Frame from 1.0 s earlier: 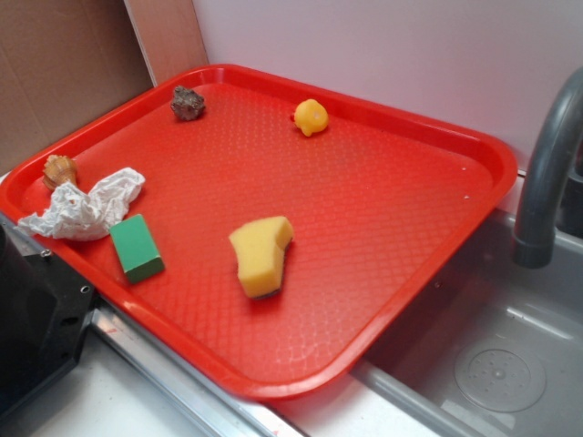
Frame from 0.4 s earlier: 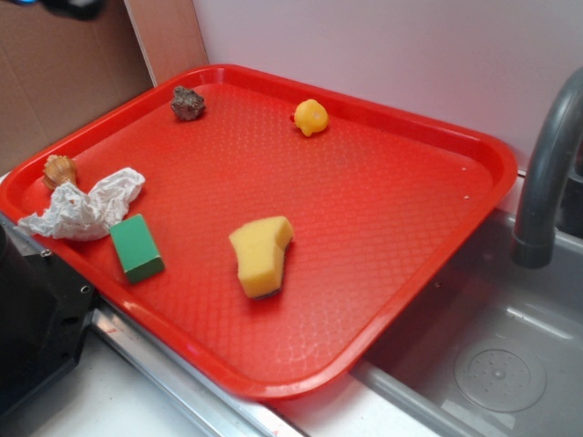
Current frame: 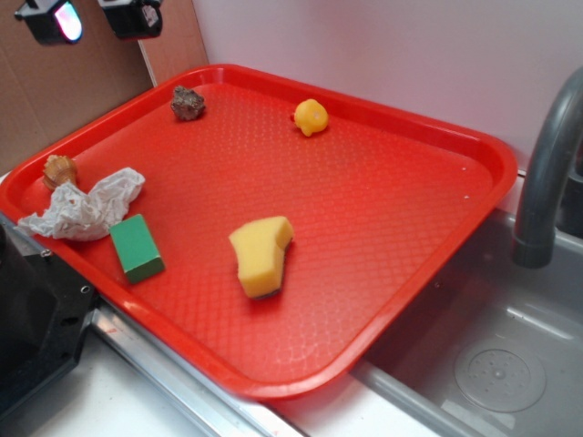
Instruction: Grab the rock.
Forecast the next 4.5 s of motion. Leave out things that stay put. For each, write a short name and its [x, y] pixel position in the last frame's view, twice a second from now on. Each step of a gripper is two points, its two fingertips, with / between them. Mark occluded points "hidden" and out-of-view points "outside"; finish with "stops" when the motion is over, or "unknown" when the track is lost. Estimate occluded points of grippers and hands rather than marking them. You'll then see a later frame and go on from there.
rough brown-gray rock: [188, 104] [188, 104] [188, 104] [188, 104] [188, 104] [188, 104] [188, 100] [184, 100] [172, 110] [137, 76]
robot's right gripper: [72, 40]/[136, 36] [110, 87]/[172, 78] [127, 112]/[181, 109] [103, 117]/[156, 116] [103, 115]/[156, 114] [126, 109]/[179, 109] [150, 100]/[201, 97] [177, 110]/[226, 108] [168, 121]/[210, 119] [141, 86]/[177, 88]

